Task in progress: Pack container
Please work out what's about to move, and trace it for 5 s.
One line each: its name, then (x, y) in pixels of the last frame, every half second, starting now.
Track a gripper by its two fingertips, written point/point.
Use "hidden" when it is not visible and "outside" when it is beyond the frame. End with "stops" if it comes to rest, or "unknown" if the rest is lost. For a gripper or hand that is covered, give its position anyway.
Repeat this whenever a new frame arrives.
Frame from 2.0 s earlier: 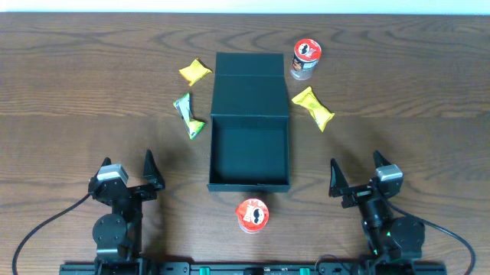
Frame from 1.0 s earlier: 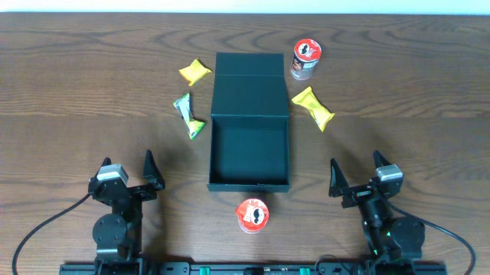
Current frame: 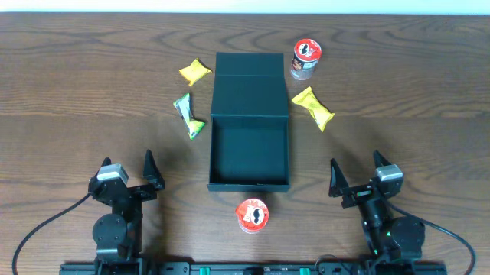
left gripper: (107, 158)/(149, 150) (107, 158)/(148, 150) (100, 159)/(142, 148) (65, 139)/(112, 123) (94, 97)/(132, 88) (160, 102)/(175, 98) (182, 133)/(188, 121) (177, 168)/(184, 149) (170, 188)/(176, 165) (152, 204)/(153, 175) (151, 201)/(153, 172)
right gripper: (333, 159)/(376, 151) (333, 159)/(376, 151) (334, 157)/(377, 150) (367, 126)/(411, 130) (379, 79)/(413, 88) (352, 113)/(375, 99) (319, 153)/(327, 130) (316, 203)/(310, 175) (332, 245)/(319, 215) (330, 249)/(320, 218) (269, 229)/(265, 202)

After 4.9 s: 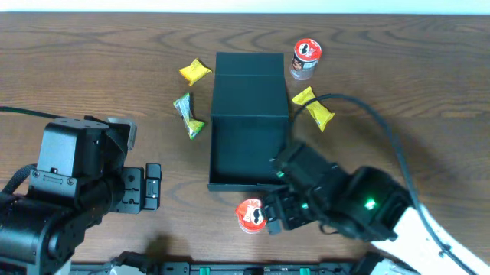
red Pringles can: (252, 215) (252, 215) (252, 215) hidden (252, 215) (252, 215) (233, 218) (214, 209) (211, 173) (226, 141) (233, 138)
left gripper: (152, 202)/(153, 173) (151, 198)/(152, 169) (150, 195)/(151, 166) (150, 194)/(151, 164) (150, 194)/(151, 164) (150, 194)/(151, 164) (150, 194)/(151, 164) (150, 192)/(151, 162) (151, 187)/(152, 158) (153, 181)/(153, 152) (155, 174)/(156, 146)
right gripper: (272, 229)/(266, 202) (257, 227)/(257, 201) (243, 225)/(249, 200) (240, 227)/(248, 202) (239, 226)/(249, 202) (242, 226)/(250, 203) (228, 222)/(232, 204) (216, 207)/(214, 194) (221, 171)/(211, 159) (238, 143)/(229, 130) (246, 137)/(239, 127)

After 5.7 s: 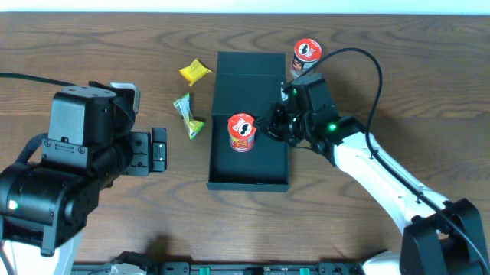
red Pringles can: (242, 133) (242, 133) (242, 133) (244, 132) (253, 135) (263, 156) (260, 168) (260, 167) stops
right gripper: (258, 129)/(254, 122) (258, 130)/(255, 123) (256, 133)/(253, 125) (257, 134)/(254, 126) (268, 134)/(266, 126) (279, 136)/(276, 130) (279, 129)/(275, 123) (274, 155)/(268, 149) (265, 151)/(259, 146) (262, 147)/(255, 143) (270, 144)/(262, 141)

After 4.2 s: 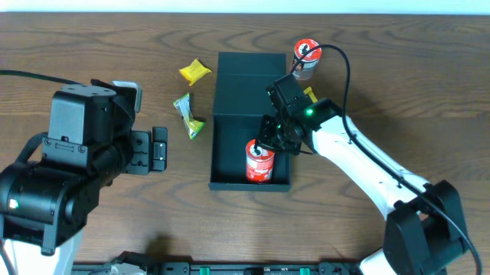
red Pringles can: (260, 161) (256, 164) (260, 164) (260, 164) (260, 164) (260, 164) (258, 163) (238, 160) (226, 157) stops
left gripper: (159, 163)/(160, 135) (159, 163)/(160, 135) (162, 158)/(163, 131) (162, 158)/(163, 131) (162, 158)/(163, 131) (165, 152)/(168, 125) (165, 152)/(168, 125) (165, 152)/(168, 125) (166, 151)/(168, 124) (166, 147)/(169, 120) (169, 142)/(172, 116)
right gripper: (262, 149)/(256, 144) (262, 145)/(254, 143) (275, 143)/(266, 139) (249, 167)/(240, 163) (261, 170)/(253, 167) (272, 173)/(263, 170) (269, 176)/(261, 173) (252, 167)/(245, 163) (251, 145)/(244, 139) (280, 103)/(269, 96) (311, 63)/(290, 52)

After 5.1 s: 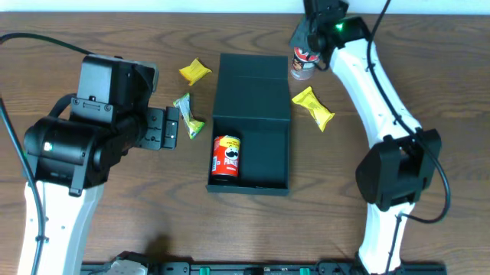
red Pringles can: (226, 157) (226, 157) (226, 157) (226, 157) (226, 157) (226, 157) (222, 160) (219, 162) (215, 163) stops
brown Pringles can with red lid: (305, 60) (305, 60) (305, 60) (304, 59) (307, 70) (307, 87) (296, 112) (285, 120) (262, 134) (247, 154) (250, 177)
dark green box with open lid: (250, 125) (250, 125) (250, 125) (250, 125) (250, 125) (250, 125) (249, 130) (247, 133) (244, 134) stops
right gripper: (315, 55)/(292, 44) (325, 42)/(304, 27) (311, 64)/(288, 47) (310, 63)/(292, 51) (316, 70)/(297, 59) (319, 80)/(302, 71) (312, 102)/(293, 91) (305, 112)/(286, 100) (283, 125)/(264, 114) (267, 143)/(246, 133) (269, 166)/(245, 157)

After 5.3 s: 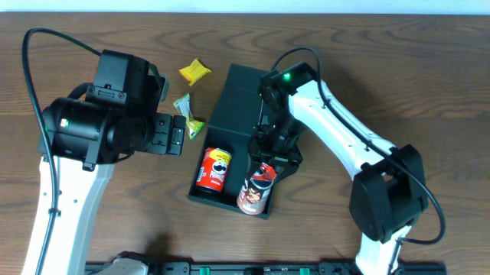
brown Pringles can with red lid: (256, 189) (251, 183) (246, 176) (240, 176) (240, 176) (240, 176) (241, 174) (246, 166) (244, 158) (245, 154) (247, 154)
dark green box with open lid: (244, 141) (244, 141) (239, 133) stops
right gripper: (276, 178)/(250, 170) (270, 173)/(244, 165) (263, 170)/(234, 158) (254, 145)/(234, 143) (253, 160)/(245, 163) (252, 163)/(245, 166) (251, 161)/(244, 163) (248, 154)/(242, 155) (238, 152)/(231, 151) (229, 152)/(222, 151) (232, 148)/(224, 147)

